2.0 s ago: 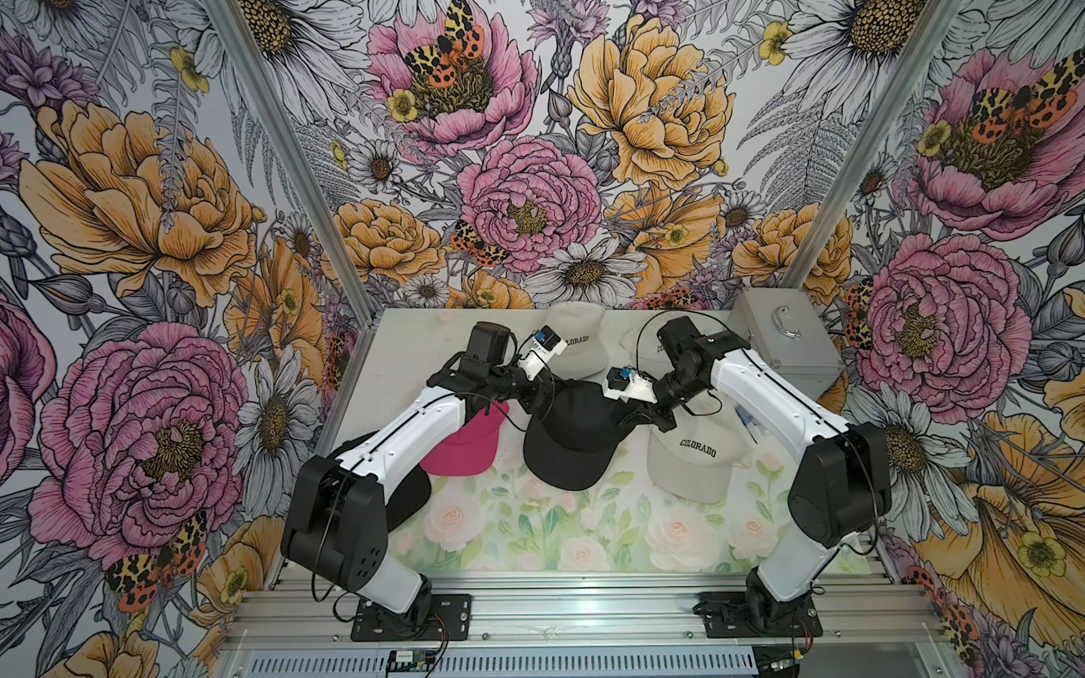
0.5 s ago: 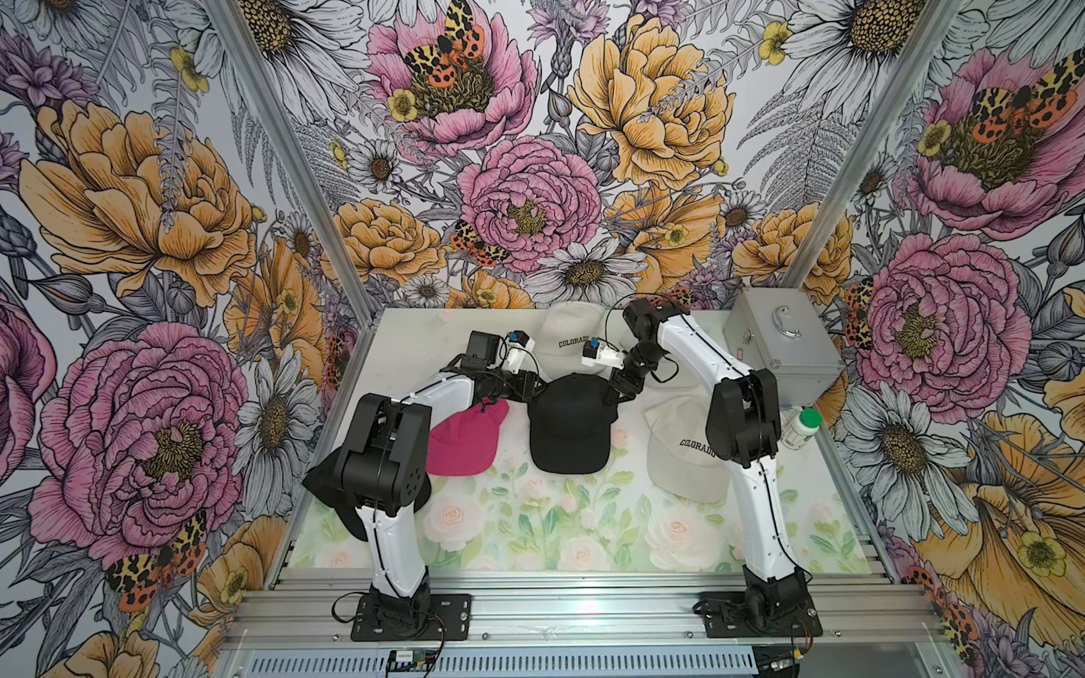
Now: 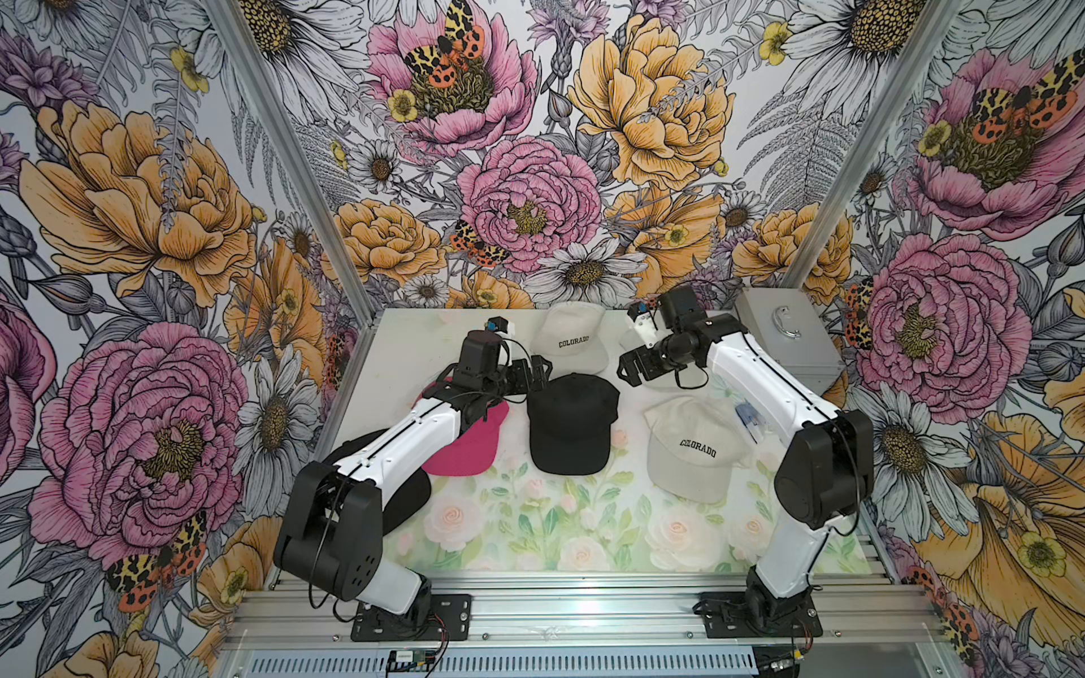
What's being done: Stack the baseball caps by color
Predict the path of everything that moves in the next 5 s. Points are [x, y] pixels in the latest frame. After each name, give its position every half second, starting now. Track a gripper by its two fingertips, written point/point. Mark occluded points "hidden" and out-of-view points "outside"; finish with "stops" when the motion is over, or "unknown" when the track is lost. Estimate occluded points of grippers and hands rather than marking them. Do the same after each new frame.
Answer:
robot's left gripper: [513, 369]/[550, 365] [531, 406]/[565, 400] [543, 428]/[576, 427] [538, 410]/[570, 407] [535, 441]/[567, 440] [532, 431]/[564, 431] [524, 422]/[556, 420] [525, 436]/[557, 435] [530, 433]/[563, 433] [493, 413]/[530, 405] [341, 456]/[366, 413]
robot's right gripper: [619, 374]/[652, 359] [580, 406]/[615, 393] [581, 426]/[616, 416] [583, 414]/[619, 405] [582, 428]/[609, 423] [579, 429]/[601, 431] [603, 409]/[625, 414] [612, 418]/[612, 418] [608, 419]/[608, 419] [634, 394]/[651, 398] [636, 375]/[674, 384]

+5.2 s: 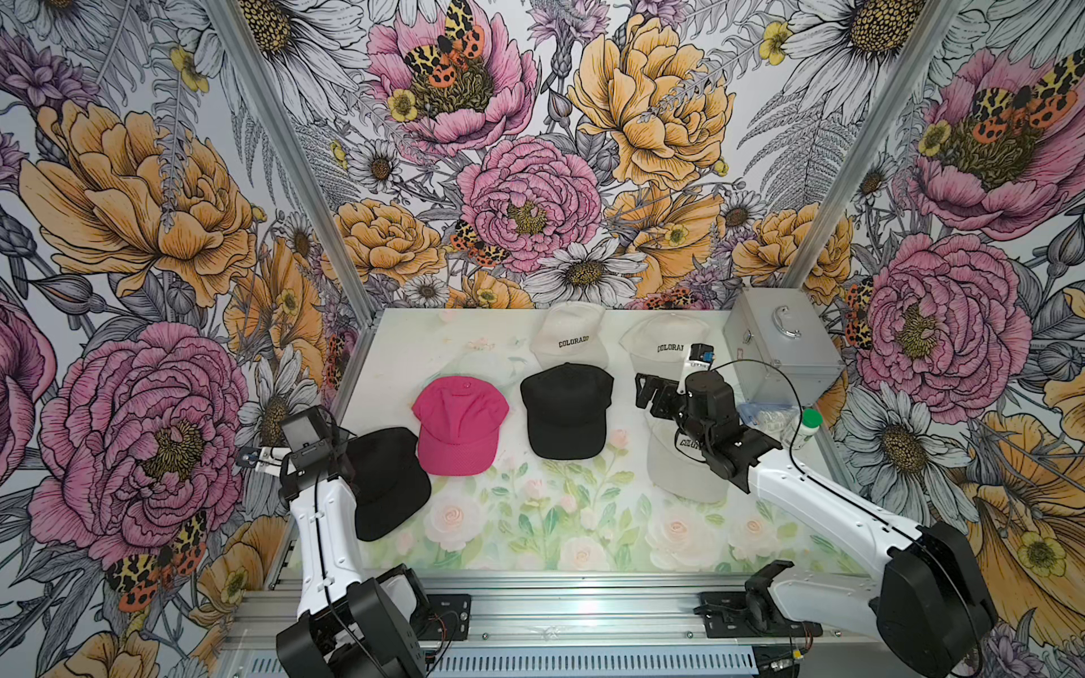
black baseball cap: [371, 483] [371, 483] [370, 482] [390, 437] [485, 405] [539, 401] [553, 400] [560, 399] [572, 391] [588, 377] [604, 364]
robot's left gripper: [307, 489]/[324, 439] [315, 506]/[323, 462] [327, 487]/[329, 478] [331, 431]/[332, 429] [454, 353]/[456, 353] [529, 364]/[530, 364] [545, 357]/[546, 357] [551, 356]/[552, 357] [555, 355]/[556, 356] [509, 355]/[539, 350] [509, 380]/[525, 361]
robot's right gripper: [638, 376]/[676, 385] [632, 383]/[670, 391] [623, 389]/[660, 398] [621, 384]/[657, 392] [617, 364]/[650, 368] [597, 371]/[620, 366] [590, 381]/[604, 376] [577, 390]/[589, 381] [570, 384]/[575, 382] [585, 366]/[586, 366] [614, 334]/[614, 333]

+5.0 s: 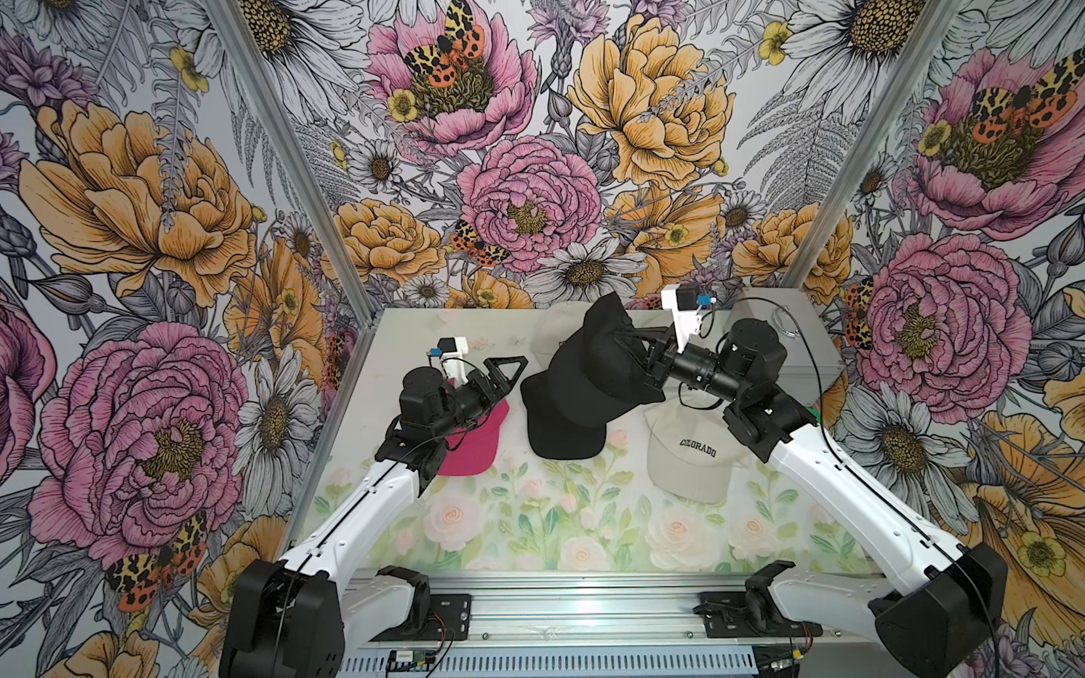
black baseball cap: [604, 364] [594, 356] [586, 349] [581, 347] [600, 349] [597, 354] [593, 358] [590, 363] [595, 375] [601, 385] [590, 418]
robot's left gripper: [509, 380]/[525, 361] [559, 372]/[562, 359] [554, 350]/[554, 350] [547, 346]/[547, 345] [570, 346]/[570, 346] [568, 352]/[569, 352] [560, 352]/[561, 352] [556, 355]/[557, 355] [559, 360]/[559, 359] [513, 362]/[536, 357] [543, 356]/[570, 389]
robot's right gripper: [614, 334]/[614, 333] [614, 330]/[614, 330] [620, 337]/[627, 334] [641, 343]/[653, 347] [630, 345]/[634, 344] [620, 350]/[620, 344] [617, 355]/[617, 348] [620, 359]/[620, 351] [625, 352]/[625, 352] [611, 364]/[612, 361] [604, 443]/[603, 439]

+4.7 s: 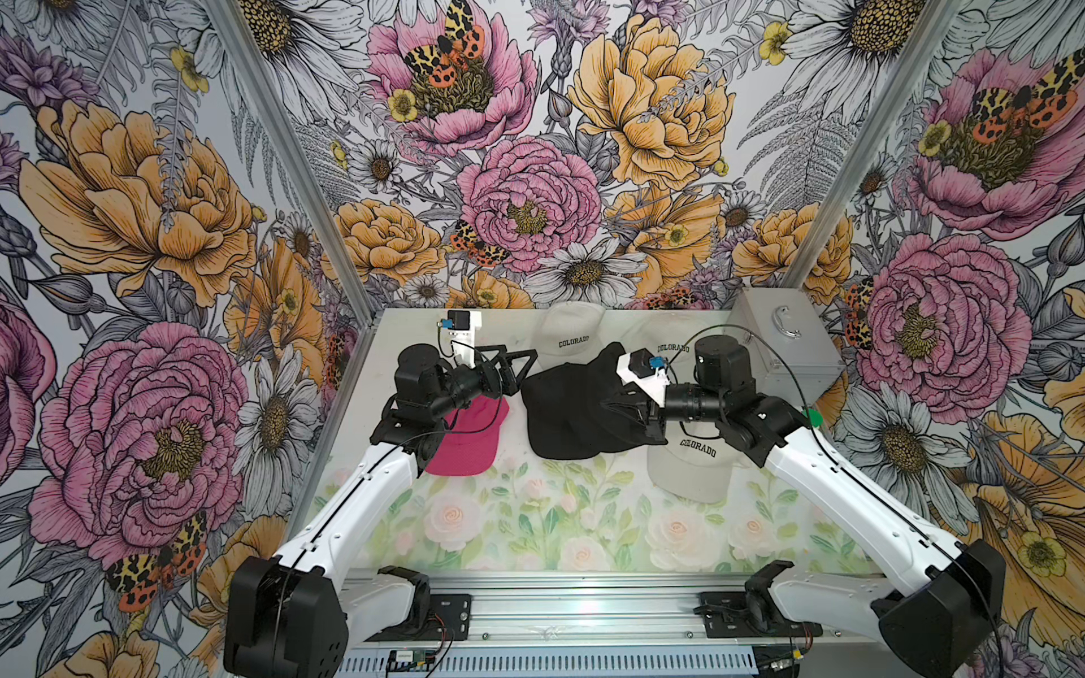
black baseball cap: [597, 403] [585, 427] [575, 434] [573, 440] [572, 444] [570, 447] [572, 451] [573, 446] [572, 422] [570, 403] [570, 405]
robot's left gripper: [507, 349]/[536, 354] [573, 387]/[584, 439] [588, 408]/[586, 457] [585, 445]/[585, 446] [572, 432]/[572, 433] [560, 420]/[560, 422] [557, 420]/[557, 421] [554, 405]/[554, 406] [539, 382]/[540, 383] [537, 365]/[538, 365] [539, 368]/[540, 368]
robot's right gripper: [601, 402]/[602, 398] [609, 454]/[608, 450] [606, 473]/[604, 468] [607, 473]/[605, 469] [611, 470]/[607, 452] [618, 476]/[613, 458] [626, 459]/[625, 458] [623, 443]/[623, 442] [611, 404]/[611, 403] [603, 385]/[603, 384] [604, 385]/[605, 382]

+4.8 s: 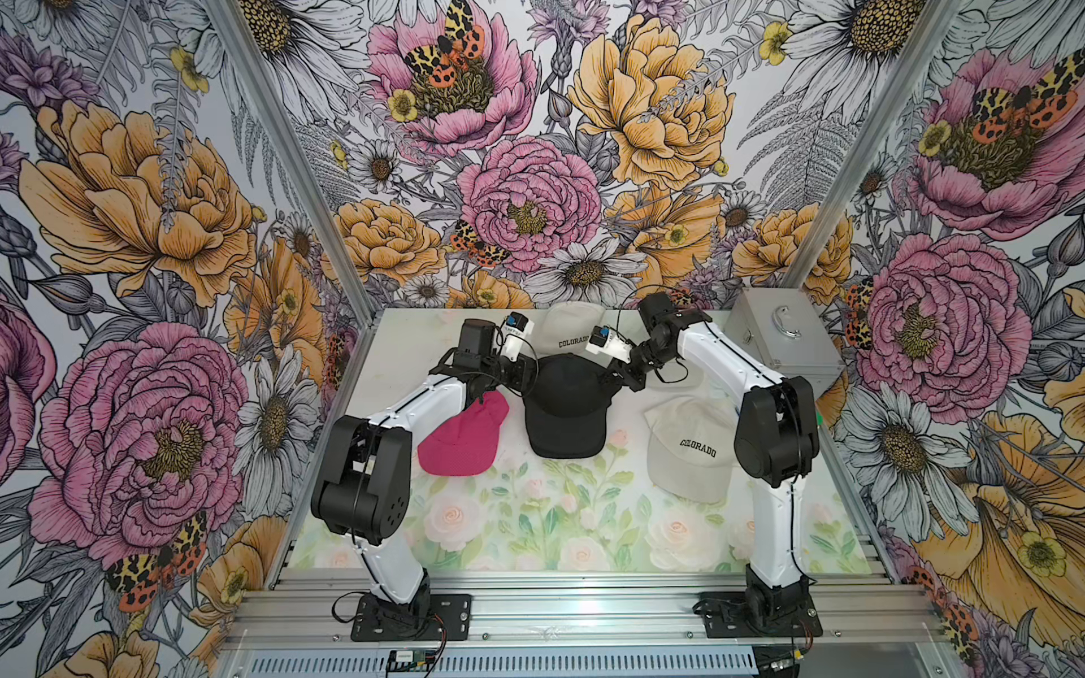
robot's left gripper: [538, 365]/[539, 366] [538, 376]/[538, 376] [531, 379]/[536, 380] [496, 349]/[534, 351] [517, 390]/[555, 383] [525, 391]/[560, 381] [525, 401]/[558, 390] [492, 394]/[530, 382] [437, 457]/[477, 437] [430, 463]/[468, 442] [437, 464]/[475, 445]
robot's right gripper: [603, 383]/[603, 381] [604, 397]/[605, 394] [604, 389]/[608, 381] [613, 371]/[642, 356] [604, 367]/[640, 365] [571, 387]/[607, 383] [571, 386]/[607, 385] [584, 376]/[621, 378] [575, 433]/[613, 427] [554, 438]/[592, 431] [553, 433]/[592, 428]

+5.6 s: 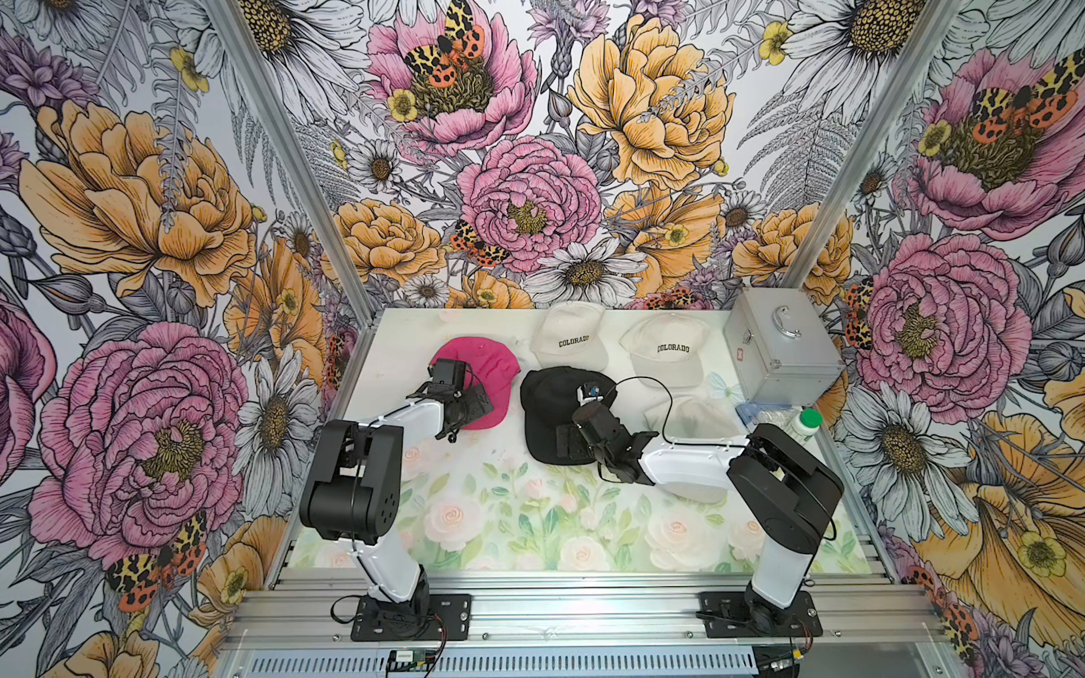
black baseball cap: [566, 410] [566, 410] [547, 404] [531, 398] stops
black baseball cap: [568, 414] [568, 414] [548, 406] [531, 400] stops
pink baseball cap: [473, 381] [481, 346] stops
beige Colorado cap: [693, 447] [693, 447] [693, 447] [693, 447] [693, 447] [693, 447] [693, 449] [691, 447] [683, 431] [671, 409] [662, 396]
robot's left gripper: [449, 423]/[484, 404] [457, 387]/[489, 367] [451, 387]/[485, 368] [414, 388]/[450, 365] [428, 390]/[466, 368] [480, 402]/[520, 387] [545, 403]/[584, 397] [572, 403]/[611, 399] [580, 404]/[616, 398] [585, 408]/[617, 397] [603, 416]/[631, 404]
robot's right gripper: [558, 431]/[597, 426] [558, 430]/[597, 426] [542, 425]/[580, 418] [501, 423]/[540, 416] [517, 419]/[557, 411] [631, 395]/[672, 400] [687, 406]/[725, 409] [695, 421]/[711, 422] [690, 407]/[691, 407] [683, 392]/[684, 393] [677, 373]/[678, 373]

